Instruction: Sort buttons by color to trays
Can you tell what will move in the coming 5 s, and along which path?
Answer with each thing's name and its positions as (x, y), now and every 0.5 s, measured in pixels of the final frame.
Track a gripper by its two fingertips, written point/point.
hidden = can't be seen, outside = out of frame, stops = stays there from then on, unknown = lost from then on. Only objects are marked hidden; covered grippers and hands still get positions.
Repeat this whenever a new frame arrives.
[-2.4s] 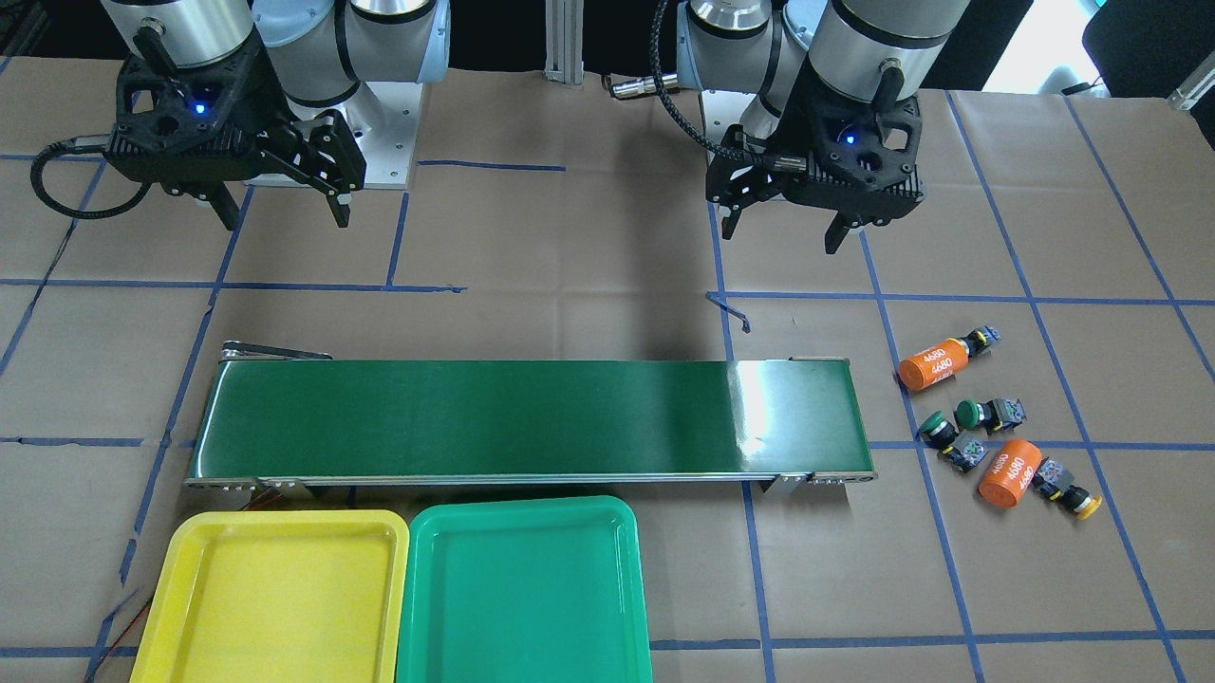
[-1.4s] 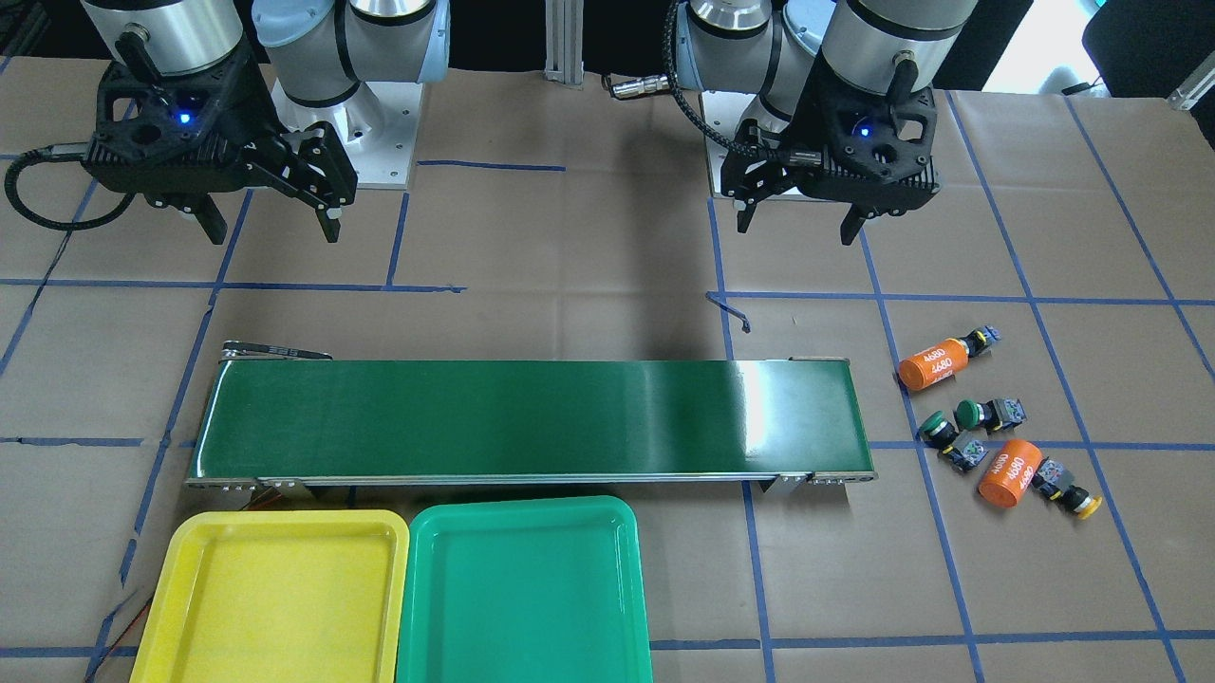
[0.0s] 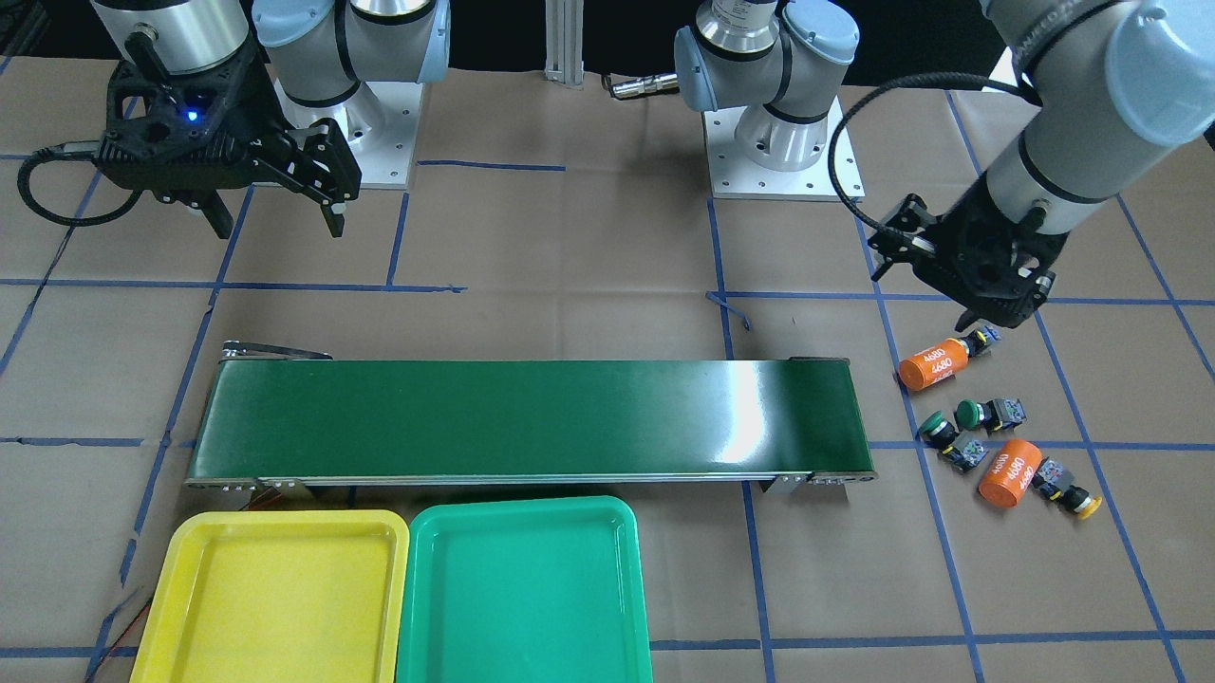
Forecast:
orange cylinder: (932, 364) (932, 364) (932, 364) (932, 364) (934, 368) (912, 375) (875, 383) (837, 391) (795, 398) (755, 402) (719, 402)
robot's left gripper: (951, 322)/(876, 277) (984, 370)/(923, 323) (962, 381)/(912, 335) (954, 389)/(909, 343) (939, 390)/(905, 352) (941, 393)/(917, 366) (905, 408)/(884, 374) (831, 410)/(818, 373) (793, 412)/(784, 375) (824, 428)/(804, 360) (965, 407)/(924, 344)
robot's right gripper: (336, 232)/(234, 234) (339, 232)/(238, 235) (338, 232)/(237, 234) (339, 232)/(238, 235) (342, 232)/(242, 236) (344, 231)/(244, 234) (350, 226)/(252, 245) (366, 204)/(292, 256) (365, 237)/(324, 305) (369, 262)/(346, 332) (390, 239)/(370, 308)

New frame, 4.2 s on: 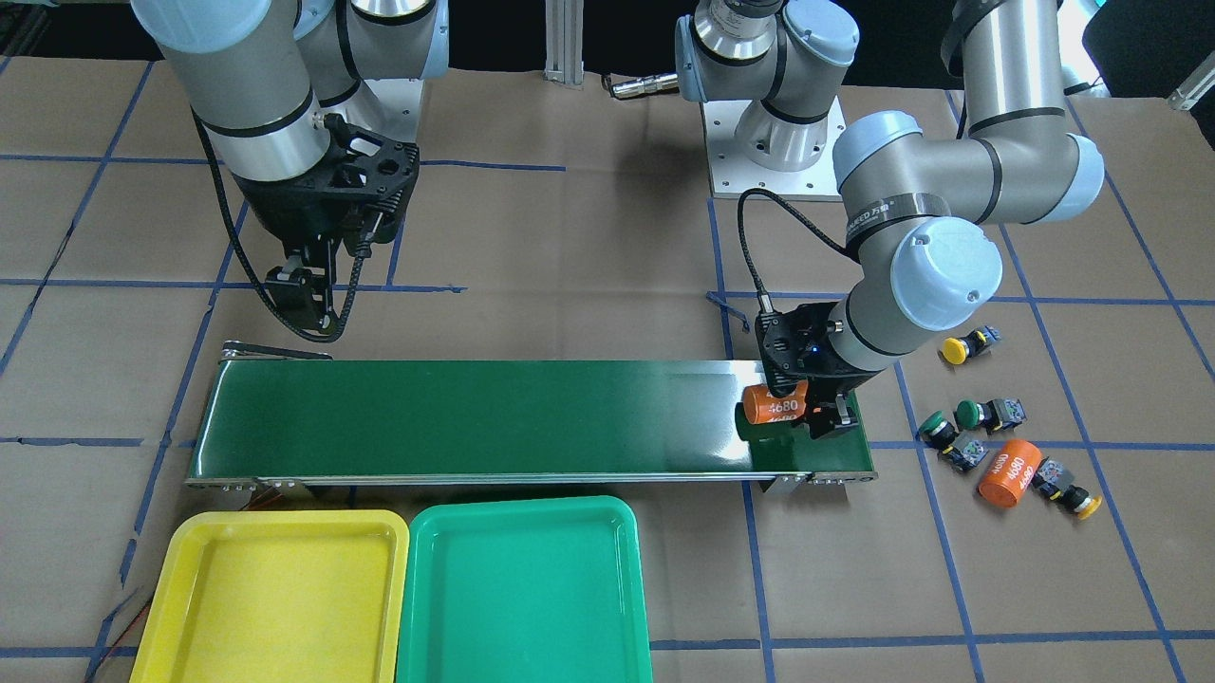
orange cylinder: (775, 402) (738, 402) (702, 402) (665, 402) (625, 402) (586, 402) (544, 402) (502, 402) (460, 402) (419, 402) (376, 402)
yellow push button: (970, 343) (970, 343) (970, 343) (970, 343) (969, 343) (956, 348) (909, 368) (862, 388) (799, 392) (773, 398) (738, 400)
robot's left gripper: (796, 418)/(784, 368) (891, 421)/(861, 354) (1001, 386)/(960, 326) (995, 360)/(961, 306) (977, 363)/(948, 313) (972, 354)/(955, 327) (982, 379)/(971, 357) (878, 408)/(874, 383) (801, 403)/(798, 379) (802, 420)/(796, 379) (895, 438)/(872, 369)
robot's right gripper: (363, 258)/(335, 328) (380, 253)/(358, 323) (397, 227)/(379, 295) (399, 219)/(381, 286) (394, 217)/(377, 286) (394, 221)/(386, 292) (406, 221)/(400, 291) stops

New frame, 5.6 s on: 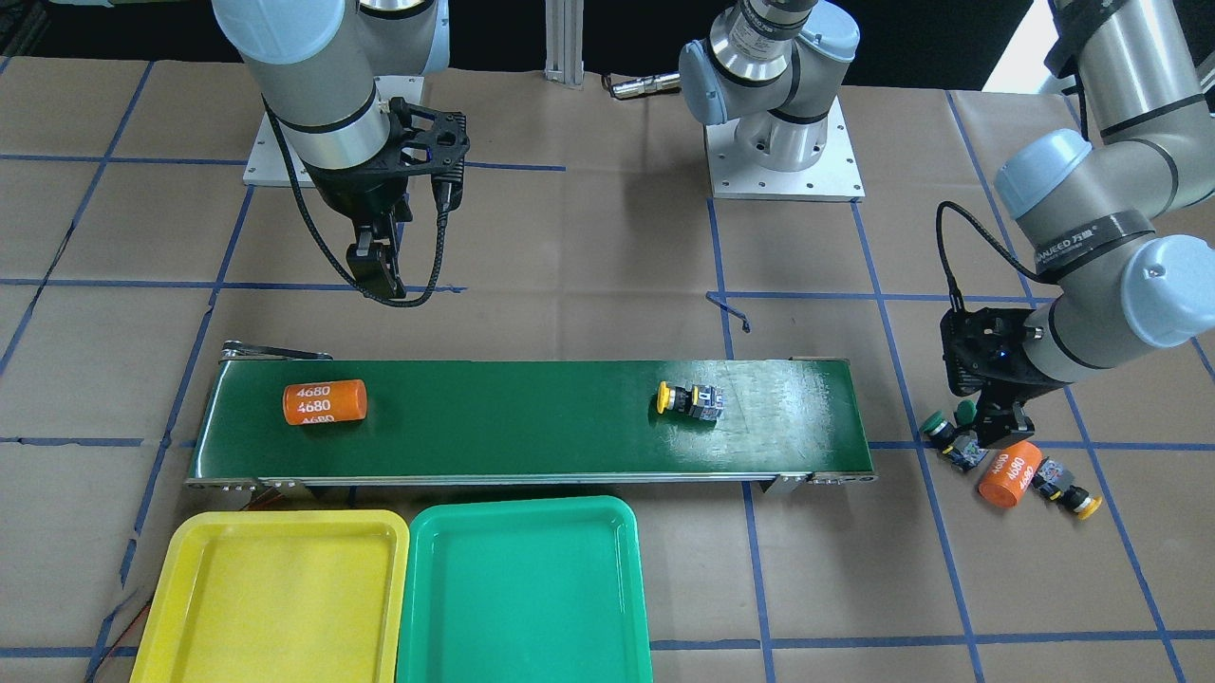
orange cylinder: (325, 402) (284, 402) (222, 415) (161, 427) (116, 436) stops
yellow push button: (689, 400) (652, 400) (613, 400) (575, 400) (536, 401) (496, 402) (456, 404) (406, 435) (347, 490) (288, 545) (247, 571)
green push button: (953, 440) (953, 440) (953, 440) (953, 440) (953, 440) hidden hidden hidden hidden (701, 414) (667, 414)
robot's left gripper: (955, 430)/(944, 362) (959, 442)/(966, 378) (949, 459)/(968, 402) (935, 461)/(950, 413) (943, 456)/(949, 431) (942, 434)/(941, 406) (850, 427)/(842, 398) (805, 434)/(792, 387) (889, 446)/(858, 380) (1004, 455)/(954, 397) (1047, 494)/(988, 442)
robot's right gripper: (405, 224)/(398, 293) (412, 254)/(400, 323) (454, 287)/(446, 354) (519, 320)/(515, 385) (529, 341)/(527, 405) (490, 356)/(484, 420) (439, 376)/(431, 430) (395, 396)/(391, 424) (351, 410)/(345, 440) (268, 522)/(262, 557) (236, 585)/(227, 626)

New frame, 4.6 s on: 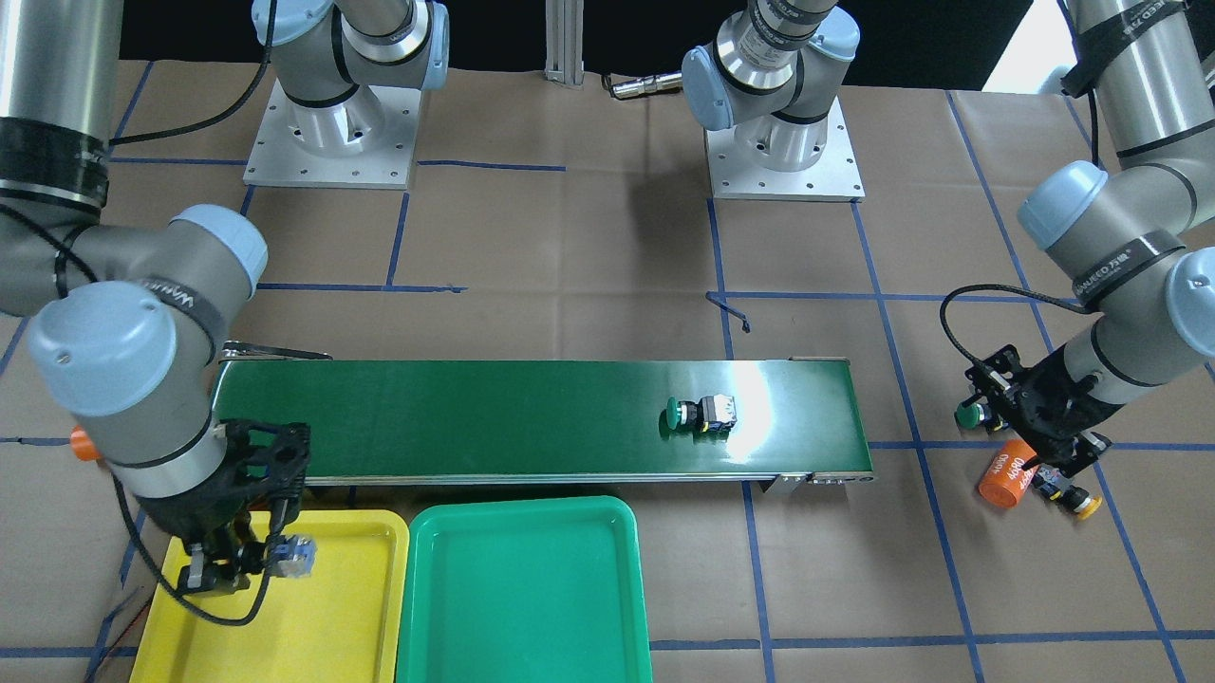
yellow push button: (279, 554) (241, 574) (202, 594) (188, 601) stops
green push button: (701, 414) (661, 414) (620, 414) (580, 414) (540, 414) (501, 414) (463, 414) (421, 414) (381, 417) (359, 435) (338, 452)
orange cylinder: (1010, 472) (1011, 474) (1012, 476) (956, 464) (866, 444) (791, 424) (759, 406) (732, 401) (696, 400) (656, 400) (616, 400)
robot's left gripper: (1015, 461)/(962, 404) (1046, 496)/(987, 445) (1029, 498)/(980, 454) (1017, 485)/(987, 456) (924, 475)/(904, 437) (785, 448)/(778, 408) (753, 425)/(749, 387) (772, 425)/(763, 370) (876, 414)/(849, 349) (940, 412)/(913, 348) (964, 415)/(938, 352)
robot's right gripper: (256, 539)/(249, 575) (236, 584)/(226, 629) (238, 520)/(210, 606) (363, 396)/(334, 478) (469, 334)/(450, 408) (507, 339)/(499, 406) (468, 370)/(468, 433) (421, 385)/(417, 448) (376, 412)/(370, 445) (334, 424)/(328, 448) (312, 445)/(305, 471)

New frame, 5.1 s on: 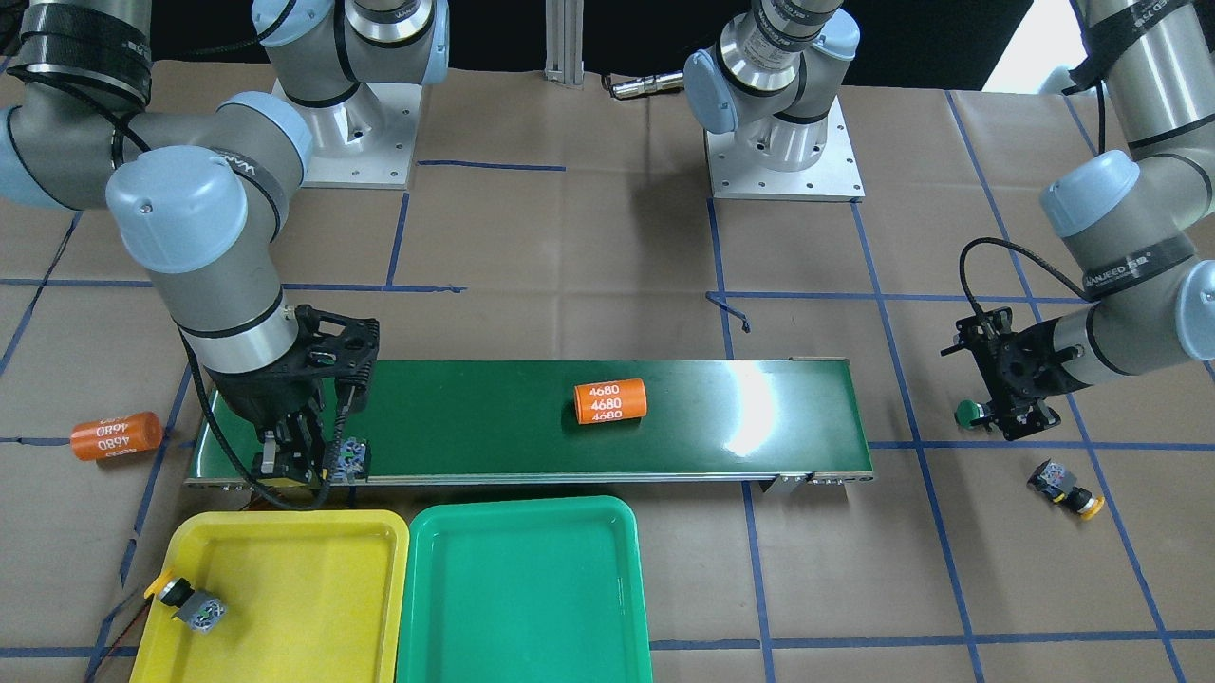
green push button: (334, 455) (424, 502) (513, 549) stops
orange cylinder: (609, 400) (570, 400) (531, 400) (488, 400) (446, 400) (406, 400) (366, 400) (325, 400) (281, 400) (236, 405) (190, 411)
green push button: (989, 414) (989, 414) (989, 414) (996, 416) (954, 416) (880, 413) (812, 421) (755, 434) (715, 433) (674, 433) (632, 433)
robot's left gripper: (969, 418)/(943, 355) (990, 437)/(967, 375) (993, 443)/(977, 385) (996, 436)/(987, 404) (981, 429)/(973, 400) (899, 430)/(893, 398) (803, 438)/(798, 407) (811, 458)/(795, 396) (933, 453)/(909, 384) (990, 448)/(985, 381) (1009, 472)/(1016, 410)
robot's right gripper: (323, 456)/(316, 482) (435, 521)/(434, 549) (500, 528)/(502, 570) (478, 483)/(478, 564) (396, 356)/(387, 439) (391, 266)/(380, 344) (416, 253)/(403, 330) (417, 254)/(405, 331) (419, 258)/(407, 333) (431, 292)/(417, 364) (476, 321)/(462, 391)

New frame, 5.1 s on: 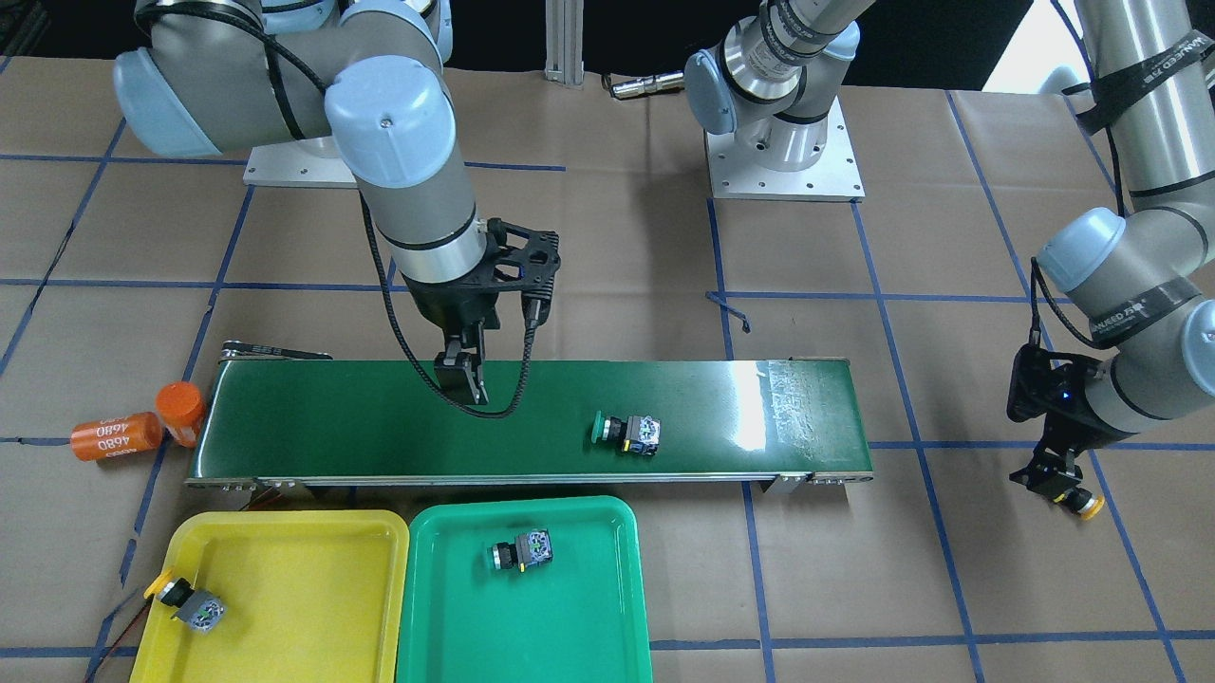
orange cylinder: (182, 412) (156, 461) (152, 490) (161, 509) stops
green push button: (625, 433) (585, 433) (545, 433) (504, 434) (462, 434) (419, 441) (400, 466) (399, 502) (399, 538) (432, 555) (471, 570)
yellow push button: (1065, 490) (1065, 490) (1065, 490) (1065, 490) (1040, 468) hidden hidden hidden (744, 415) (710, 415) (671, 415)
robot's left gripper: (1013, 476)/(1021, 415) (1043, 498)/(1053, 439) (1046, 511)/(1058, 456) (1042, 501)/(1048, 475) (1025, 475)/(1025, 447) (953, 450)/(947, 419) (842, 448)/(832, 417) (796, 437)/(779, 387) (810, 414)/(762, 355) (825, 336)/(747, 303) (846, 276)/(758, 266)
robot's right gripper: (490, 328)/(476, 397) (549, 360)/(538, 426) (558, 384)/(551, 448) (516, 402)/(510, 467) (463, 416)/(450, 483) (418, 433)/(409, 471) (368, 442)/(361, 473) (321, 460)/(313, 493) (380, 528)/(376, 564) (476, 574)/(476, 612) (478, 513)/(477, 595)

